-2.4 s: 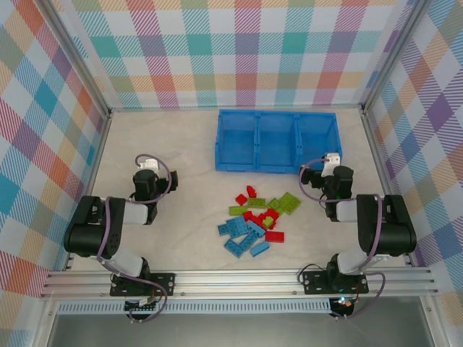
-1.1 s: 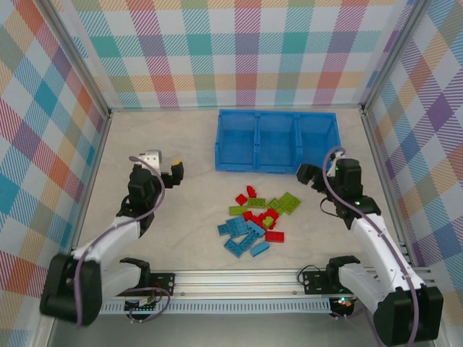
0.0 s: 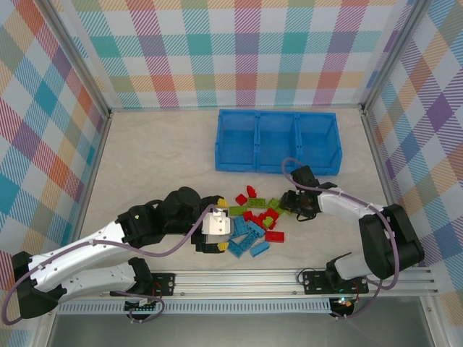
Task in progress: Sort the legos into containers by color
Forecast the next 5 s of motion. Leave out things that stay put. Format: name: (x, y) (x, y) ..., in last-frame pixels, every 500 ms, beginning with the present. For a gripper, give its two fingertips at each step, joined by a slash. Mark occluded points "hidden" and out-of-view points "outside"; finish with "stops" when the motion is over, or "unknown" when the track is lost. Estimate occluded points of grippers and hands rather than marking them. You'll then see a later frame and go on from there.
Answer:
green rectangular lego: (291, 206) hidden hidden hidden (313, 159) stops
red rounded lego: (251, 192) (251, 192) (251, 192) (251, 192) (251, 192) (251, 192) (250, 192) (247, 191) (246, 168) hidden (231, 153)
robot's left gripper: (227, 208)/(227, 241) (226, 213)/(225, 246) (217, 198)/(224, 230) (213, 191)/(224, 220) (205, 170)/(230, 175) (233, 186)/(251, 182) (243, 189)/(253, 187) (244, 190)/(248, 190) (240, 158)/(244, 157) (229, 136)/(234, 136) (219, 128)/(231, 126)
robot's right gripper: (285, 205)/(297, 209) (297, 193)/(304, 196) (316, 144)/(323, 147) (312, 141)/(326, 147) (271, 185)/(291, 184) (274, 209)/(296, 206) (274, 211)/(296, 208) (274, 210)/(296, 207) (276, 208)/(298, 206) (275, 206)/(297, 205) (269, 210)/(290, 209)

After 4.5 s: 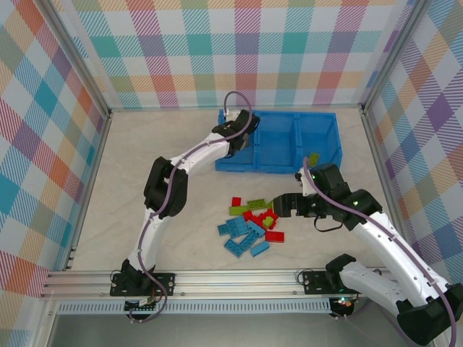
blue rectangular lego: (260, 249) (260, 249) (260, 249) (263, 251) (268, 252) hidden hidden hidden (270, 154) stops
robot's left gripper: (229, 136)/(235, 136) (219, 128)/(231, 126) (190, 168)/(206, 181) (204, 217)/(205, 249) (208, 224)/(205, 257) (205, 208)/(211, 240) (197, 191)/(213, 217) (201, 198)/(212, 228) (211, 213)/(213, 245) stops
robot's right gripper: (275, 206)/(297, 205) (270, 210)/(291, 209) (255, 243)/(280, 239) (254, 246)/(276, 256) (265, 249)/(270, 252) (266, 185)/(272, 187) (272, 153)/(279, 154) (274, 155)/(285, 157) (262, 223)/(280, 224) (260, 219)/(275, 220) (262, 218)/(271, 219)

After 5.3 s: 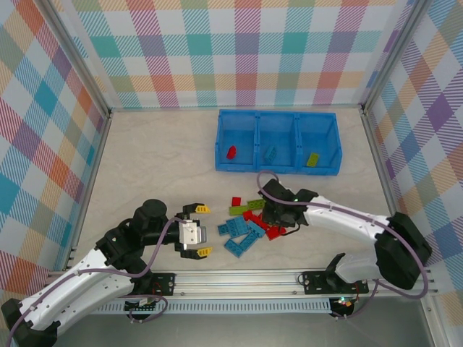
robot's left gripper: (210, 213)/(212, 246) (204, 200)/(214, 230) (200, 195)/(214, 224) (194, 188)/(213, 211) (195, 198)/(218, 195) (212, 226)/(218, 224) (214, 228)/(218, 227) (213, 231)/(217, 230) (215, 219)/(227, 216) (214, 229)/(227, 226) (212, 230)/(219, 230)
robot's right gripper: (268, 216)/(276, 218) (313, 152)/(321, 154) (313, 148)/(325, 152) (300, 149)/(316, 156) (259, 215)/(273, 216) (258, 218)/(272, 219) (260, 218)/(275, 220) stops

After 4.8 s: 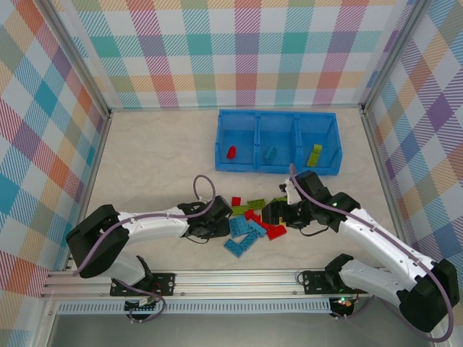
red square lego: (237, 202) (237, 202) (237, 202) (237, 202) (237, 202) hidden hidden hidden hidden (246, 156) (247, 157)
robot's left gripper: (213, 230)/(224, 229) (217, 224)/(222, 223) (280, 147)/(285, 148) (278, 148)/(288, 150) (244, 153)/(254, 154) (225, 196)/(241, 200) (232, 199)/(242, 202) (232, 195)/(238, 197) (232, 133)/(239, 133) (232, 140)/(244, 139) (228, 168)/(239, 177)
robot's right gripper: (262, 219)/(277, 221) (258, 217)/(273, 220) (276, 193)/(293, 196) (284, 196)/(302, 200) (278, 203)/(295, 206) (266, 204)/(281, 206) (266, 205)/(282, 206) (266, 205)/(281, 207) (263, 206)/(279, 207) (264, 206)/(280, 208) (269, 203)/(288, 205)

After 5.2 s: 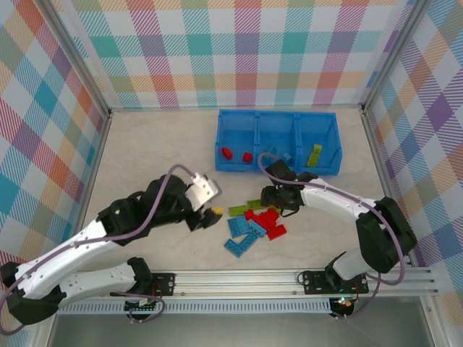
tiny green lego: (269, 205) hidden hidden hidden (307, 151) (307, 151) (306, 151) (305, 150) (305, 150) (305, 150) hidden
robot's left gripper: (213, 194)/(222, 210) (210, 216)/(212, 246) (211, 219)/(211, 252) (211, 211)/(216, 243) (210, 207)/(216, 238) (211, 207)/(217, 239) (210, 207)/(216, 239) (210, 207)/(216, 239) (213, 216)/(213, 249) (210, 214)/(212, 247) (207, 207)/(214, 237)
robot's right gripper: (267, 200)/(285, 203) (267, 200)/(279, 205) (275, 190)/(283, 193) (320, 148)/(327, 154) (311, 145)/(323, 155) (279, 193)/(293, 200) (282, 193)/(298, 202) (283, 197)/(294, 203) (295, 194)/(302, 197) (317, 145)/(324, 148) (308, 143)/(326, 150)

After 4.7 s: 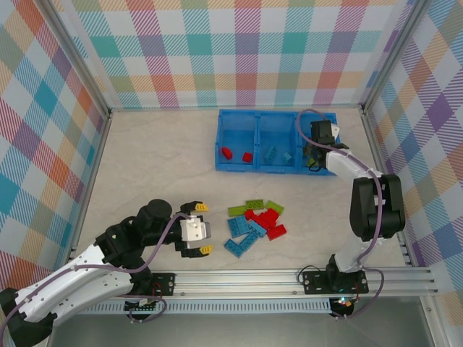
blue rectangular lego: (270, 154) (270, 154) (270, 154) (270, 154) (270, 154) (270, 154) (270, 154) hidden hidden hidden (267, 143)
blue rectangular lego: (234, 228) (234, 228) (234, 228) (234, 228) (239, 218) (244, 209) (247, 202) hidden hidden hidden (276, 154)
robot's left gripper: (208, 211)/(212, 243) (202, 200)/(215, 227) (208, 214)/(230, 213) (221, 226)/(230, 224) (224, 228)/(229, 226) (227, 225)/(227, 225) (253, 180)/(253, 180) (265, 143)/(281, 146) (257, 145)/(274, 147) (218, 194)/(234, 194) (231, 222)/(246, 222)
robot's right gripper: (312, 146)/(326, 151) (297, 153)/(313, 159) (263, 206)/(279, 207) (265, 208)/(281, 210) (265, 208)/(281, 210) (263, 211)/(279, 213) (272, 200)/(289, 201) (283, 196)/(302, 199) (283, 195)/(304, 199) (271, 198)/(293, 202) (269, 199)/(290, 203)

